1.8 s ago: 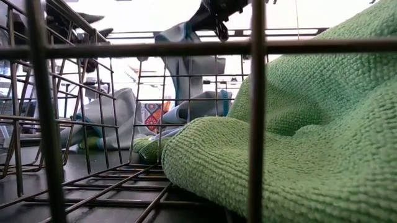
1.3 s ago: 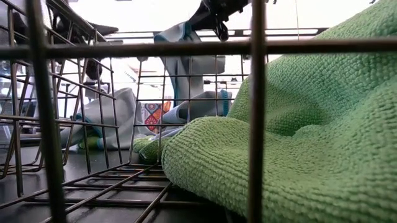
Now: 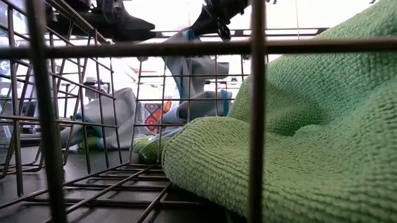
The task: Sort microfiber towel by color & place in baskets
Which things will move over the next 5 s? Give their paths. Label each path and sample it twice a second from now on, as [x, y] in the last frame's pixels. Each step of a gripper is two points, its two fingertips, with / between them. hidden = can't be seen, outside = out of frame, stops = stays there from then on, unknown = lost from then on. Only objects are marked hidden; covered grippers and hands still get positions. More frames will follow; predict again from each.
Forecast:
gray towel with teal trim: [191, 72] [194, 72] [196, 72] [196, 72] [196, 73] [195, 74] [192, 73] [176, 68] [157, 57] [120, 37] [63, 22]
left gripper: [155, 26]/[156, 35] [172, 30]/[170, 38] [189, 35]/[185, 41] [187, 38]/[184, 43] [185, 41]/[183, 45] [184, 43]/[183, 46] [182, 38]/[181, 41] [171, 15]/[169, 18] [158, 0]/[155, 0] outside outside
right gripper: [187, 29]/[191, 35] [186, 27]/[190, 33] [185, 24]/[189, 30] [185, 25]/[189, 31] [184, 26]/[189, 31] [185, 27]/[190, 34] [188, 29]/[194, 39] [201, 36]/[211, 43] [209, 41]/[220, 46] [208, 43]/[219, 49] [209, 43]/[218, 50]

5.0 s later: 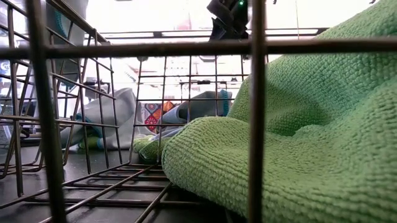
gray towel with teal trim: [63, 22] [16, 14] [25, 25] hidden hidden hidden hidden [3, 56] [9, 77] stops
right gripper: [209, 43]/[218, 50] [213, 49]/[220, 58] [215, 51]/[221, 60] [215, 51]/[222, 61] [216, 52]/[222, 61] [216, 53]/[223, 61] [216, 53]/[223, 61] [216, 53]/[223, 61] [216, 53]/[223, 61] [216, 54]/[223, 61] [216, 57]/[223, 62]

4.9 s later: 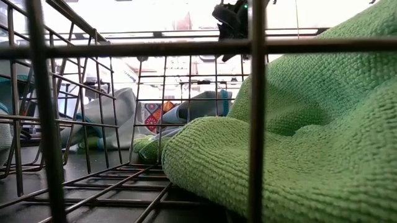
left gripper: outside outside [94, 9]/[87, 6] [94, 18]/[88, 16] [99, 28]/[94, 29] [95, 42]/[88, 43] [89, 60]/[79, 59] [95, 78]/[82, 75] [103, 90]/[84, 87] [103, 97]/[81, 93] [103, 106]/[83, 103]
right gripper: [216, 57]/[223, 62] [217, 58]/[224, 63] [219, 63]/[226, 67] [218, 65]/[226, 68] [218, 64]/[225, 68] [218, 64]/[225, 68] [218, 64]/[225, 68] [218, 64]/[225, 68] [218, 66]/[225, 69] [222, 72]/[229, 75] [223, 75]/[231, 79]

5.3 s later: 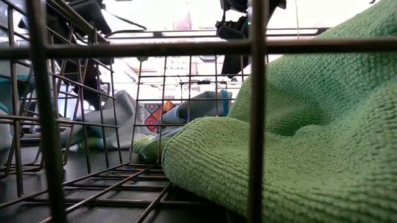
gray towel with teal trim: [110, 125] [110, 126] [111, 125] [118, 112] [125, 95] [122, 65] [117, 53] [99, 40] [34, 38] [26, 31] [12, 27]
left gripper: [103, 115]/[88, 113] [100, 118]/[94, 118] [101, 116]/[96, 116] [113, 79]/[109, 80] [127, 34]/[124, 36] [128, 4]/[125, 7] outside outside outside outside outside

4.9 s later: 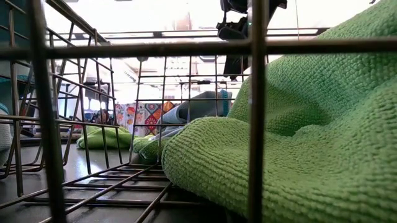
gray towel with teal trim: [9, 77] [9, 77] [9, 81] [9, 91] [9, 102] hidden hidden hidden hidden hidden hidden
gray towel with teal trim: [11, 28] [14, 22] [10, 37] [11, 51] [12, 65] [12, 96] [11, 104] stops

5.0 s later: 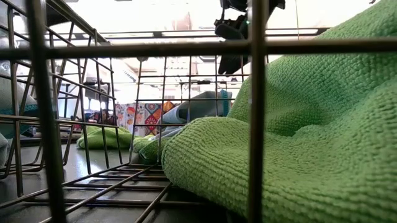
right gripper: [219, 73]/[226, 76] [218, 76]/[225, 79] [218, 82]/[224, 86] [218, 89]/[223, 92] stops

